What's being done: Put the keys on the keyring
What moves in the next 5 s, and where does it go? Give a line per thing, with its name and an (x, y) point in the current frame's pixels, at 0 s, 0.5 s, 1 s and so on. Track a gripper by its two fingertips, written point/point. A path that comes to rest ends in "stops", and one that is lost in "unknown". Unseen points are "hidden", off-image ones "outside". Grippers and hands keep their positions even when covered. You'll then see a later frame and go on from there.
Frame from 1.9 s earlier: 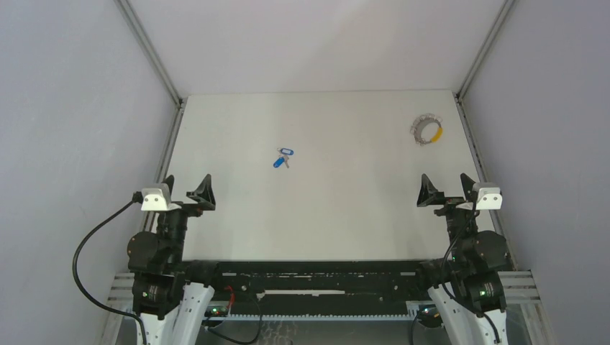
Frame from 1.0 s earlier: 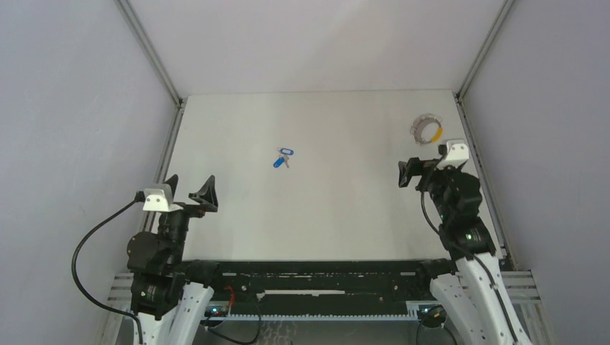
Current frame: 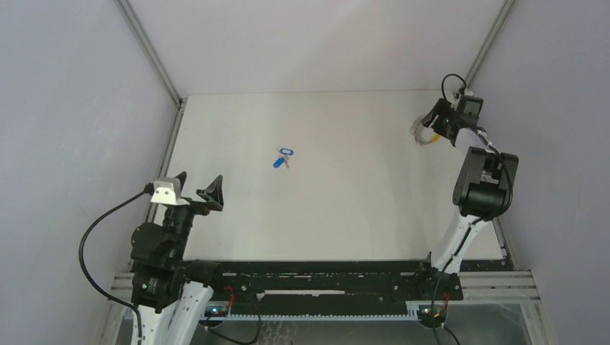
large metal keyring with yellow grip: (427, 129) (426, 129) (422, 131) (401, 144) (370, 171) (365, 176) (360, 179) (359, 181) stops
robot's left gripper: (188, 171)/(220, 174) (190, 170)/(222, 174) (190, 170)/(222, 174) (190, 171)/(222, 175) (194, 171)/(226, 178) (215, 172)/(243, 180) (222, 177)/(248, 185) stops
robot's right gripper: (423, 121)/(437, 128) (415, 133)/(424, 138) (414, 137)/(417, 138) (390, 149)/(393, 150) (358, 180)/(361, 181) (341, 189)/(346, 188) (361, 186)/(369, 186) (356, 191)/(361, 190) (353, 192)/(356, 192) (353, 192)/(354, 192) (352, 183)/(352, 183)

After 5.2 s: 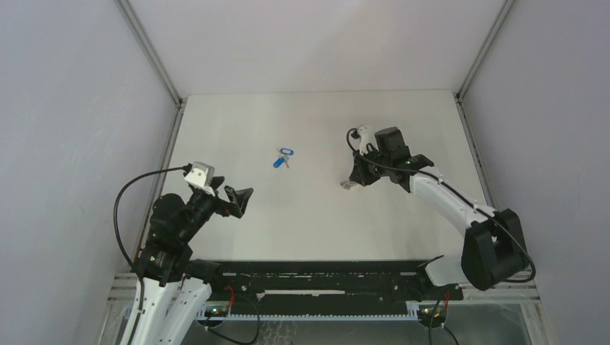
large metal keyring with yellow grip: (354, 180) (339, 191) (328, 198) (324, 201) (319, 203) (317, 205) (315, 206) (313, 204) (311, 202) (307, 203) (302, 209)
robot's left gripper: (226, 178)/(252, 188) (255, 172)/(274, 181) (286, 173)/(301, 183) (302, 180)/(309, 189) (308, 187)/(314, 198) (312, 191)/(315, 199) (314, 195)/(316, 201) (316, 201)/(316, 201) (310, 196)/(310, 196) (298, 198)/(298, 198) (297, 204)/(297, 204)
robot's right gripper: (351, 178)/(351, 178) (338, 181)/(338, 181) (323, 186)/(323, 186) (318, 191)/(318, 191) (317, 193)/(317, 193) (317, 195)/(317, 194) (316, 198)/(316, 197) (316, 198)/(316, 198) (320, 204)/(320, 198) (317, 196)/(316, 187) (308, 197)/(307, 190)

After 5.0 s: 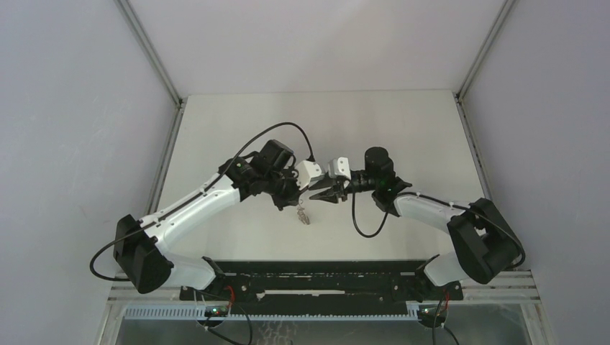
large metal keyring with yellow grip: (302, 209) (303, 208) (304, 207) (304, 206) (303, 209) (303, 209) (304, 208) (308, 204) (311, 199) stops
robot's left gripper: (297, 204)/(297, 204) (298, 205)/(298, 205) (299, 203)/(299, 203) (302, 198)/(302, 198) (301, 202)/(301, 202) (301, 203)/(301, 203) (301, 203)/(301, 203) (300, 193)/(304, 203) (291, 179)/(299, 192) (300, 178)/(305, 191) (304, 186)/(305, 190)
robot's right gripper: (309, 197)/(308, 190) (305, 203)/(304, 198) (303, 201)/(302, 196) (305, 202)/(304, 197) (306, 199)/(305, 193) (304, 199)/(303, 194) (303, 200)/(303, 199) (309, 192)/(309, 192) (312, 187)/(312, 186) stops

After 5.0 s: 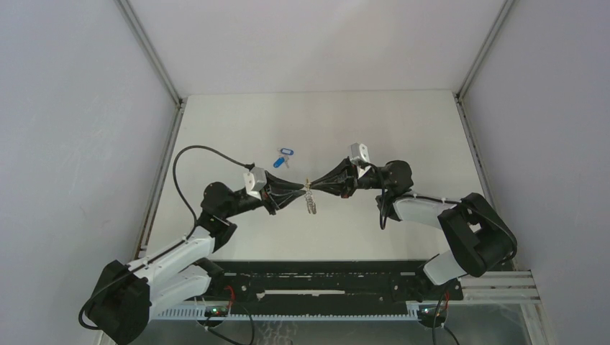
robot's left gripper: (304, 186)/(305, 190) (307, 187)/(308, 189) (308, 188)/(308, 189) (309, 187)/(309, 187) (308, 187)/(308, 187) (304, 199)/(304, 199) stops
robot's right gripper: (310, 183)/(310, 183) (309, 185)/(309, 184) (309, 186)/(309, 185) (313, 187)/(313, 184) (323, 195)/(322, 186) (316, 195)/(315, 188) (312, 199)/(311, 193) stops

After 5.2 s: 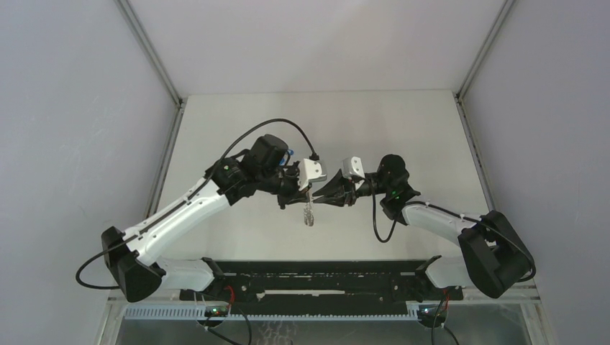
robot's left gripper: (309, 200)/(309, 200) (310, 203)/(310, 203) (309, 202)/(309, 202) (309, 203)/(309, 203) (302, 191)/(305, 200) (293, 180)/(299, 190) (301, 184)/(305, 194) (304, 194)/(307, 203) (309, 190)/(311, 195) stops
robot's right gripper: (312, 200)/(312, 195) (310, 199)/(310, 196) (310, 201)/(310, 199) (310, 201)/(309, 201) (315, 191)/(315, 191) (314, 183)/(314, 183) (313, 192)/(313, 192) stops

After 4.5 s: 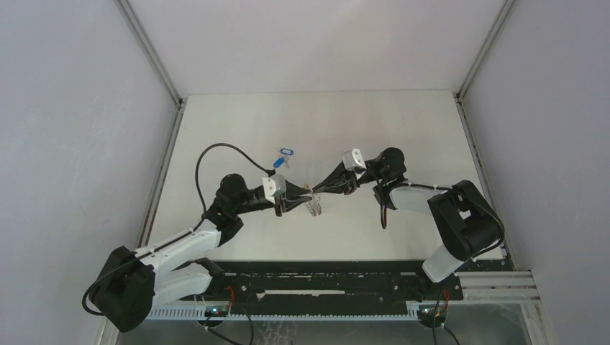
large metal keyring with yellow grip: (312, 200) (311, 201) (310, 201) (309, 204) (310, 203) (312, 204) (311, 204) (312, 203) (319, 204) (326, 205) (326, 203)
robot's left gripper: (311, 192)/(312, 197) (311, 193)/(311, 193) (308, 194)/(308, 194) (308, 197)/(308, 197) (308, 198)/(308, 198) (309, 198)/(309, 198) (309, 199)/(309, 199) (304, 189)/(307, 198) (284, 168)/(293, 177) (270, 155)/(281, 155) (275, 154)/(282, 153)
robot's right gripper: (312, 189)/(312, 189) (312, 189)/(312, 189) (313, 191)/(312, 189) (312, 194)/(311, 189) (311, 196)/(310, 192) (311, 198)/(310, 195) (310, 196)/(309, 195) (316, 197)/(316, 196) (324, 198)/(324, 197) stops

